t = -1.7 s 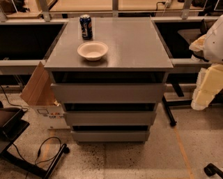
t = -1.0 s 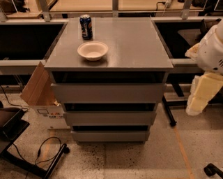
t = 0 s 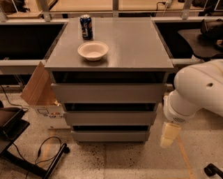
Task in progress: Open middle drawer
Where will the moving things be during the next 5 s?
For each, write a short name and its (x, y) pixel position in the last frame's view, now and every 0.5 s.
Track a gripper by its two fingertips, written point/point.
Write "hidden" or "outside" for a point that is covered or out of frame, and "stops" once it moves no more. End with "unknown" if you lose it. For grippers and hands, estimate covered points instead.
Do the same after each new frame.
gray drawer: (110, 115) (110, 115) (110, 115) (110, 115) (110, 115) (110, 115) (110, 115) (110, 116) (110, 119) (110, 122) (110, 123)
robot gripper: (166, 146)/(163, 142) (159, 149)/(157, 144) (147, 149)/(146, 143) (134, 147)/(133, 140) (123, 147)/(123, 138) (123, 143)/(122, 133) (123, 139)/(122, 128) (123, 136)/(122, 125) (125, 135)/(124, 125) (127, 134)/(126, 125) (129, 132)/(128, 126)

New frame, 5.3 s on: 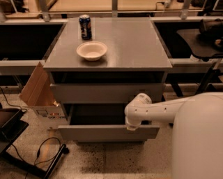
gray drawer: (109, 122) (109, 122) (109, 122) (109, 122) (109, 122) (109, 122) (109, 122) (109, 122) (109, 122) (110, 125) (110, 128)
robot gripper: (130, 130)/(129, 126) (136, 145)/(135, 141) (137, 150)/(136, 146) (133, 141)/(132, 136) (132, 138)/(131, 129) (133, 142)/(132, 130) (133, 146)/(132, 130) (132, 145)/(131, 132) (131, 142)/(131, 134) (135, 142)/(133, 137) (136, 143)/(134, 139)

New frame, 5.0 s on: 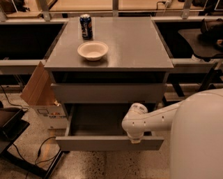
robot gripper: (136, 143)/(134, 139) (135, 144)/(135, 140) (136, 145)/(135, 141) (136, 146)/(135, 141) (137, 146)/(136, 142) (140, 147)/(138, 137) (142, 148)/(140, 133) (145, 137)/(144, 128) (148, 126)/(147, 123) (148, 126)/(147, 124) (143, 129)/(141, 126)

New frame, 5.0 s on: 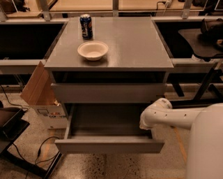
gray drawer: (110, 130) (110, 130) (110, 134) (110, 140) (110, 143) stops
robot gripper: (143, 129)/(141, 126) (139, 133)/(138, 130) (142, 141)/(140, 138) (147, 152)/(146, 149) (150, 161)/(148, 158) (152, 167)/(149, 164) (152, 167)/(149, 164) (152, 167)/(149, 164) (152, 167)/(149, 164) (151, 168)/(149, 163) (152, 170)/(148, 160)

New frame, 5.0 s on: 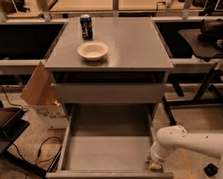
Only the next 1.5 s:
robot gripper: (152, 170)/(148, 160) (152, 174)/(148, 154) (152, 176)/(148, 153) (151, 173)/(148, 160)

